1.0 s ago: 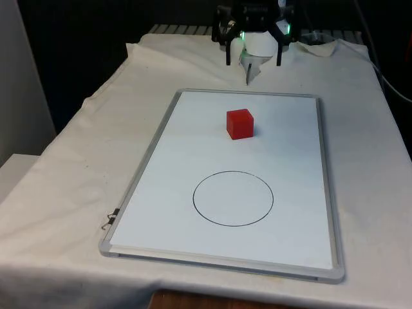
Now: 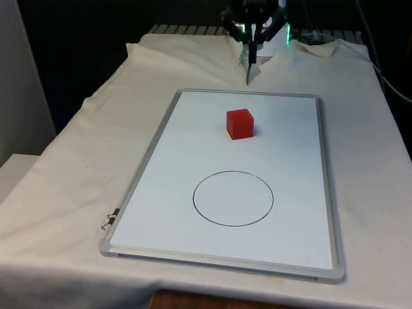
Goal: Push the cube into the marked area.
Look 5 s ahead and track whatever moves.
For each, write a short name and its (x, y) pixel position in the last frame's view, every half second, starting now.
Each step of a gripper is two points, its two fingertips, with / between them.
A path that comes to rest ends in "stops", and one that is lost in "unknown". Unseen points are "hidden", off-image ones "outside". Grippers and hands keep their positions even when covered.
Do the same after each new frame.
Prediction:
gripper: (250, 63)/(254, 63) (245, 59)/(249, 59) (239, 61)/(243, 61) (238, 67)/(241, 67) (238, 80)/(241, 80) (238, 95)/(242, 95) (242, 109)/(245, 109) (239, 117)/(243, 117) (236, 112)/(239, 112) (238, 115)/(241, 115) (240, 120)/(244, 120)

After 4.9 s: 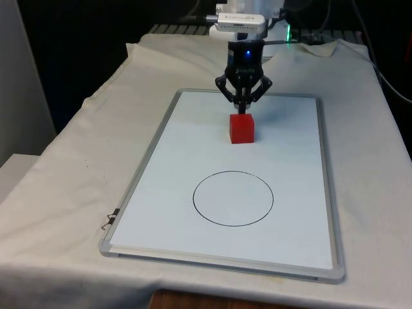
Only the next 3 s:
red cube: (242, 129) (243, 135) (242, 144) (242, 153) (243, 162) (243, 171) (241, 183)
gripper: (240, 118)/(244, 118) (241, 130)/(245, 130) (240, 138)/(244, 138) (241, 145)/(245, 145) (243, 153)/(247, 153) (243, 167)/(247, 167) (243, 178)/(247, 178)

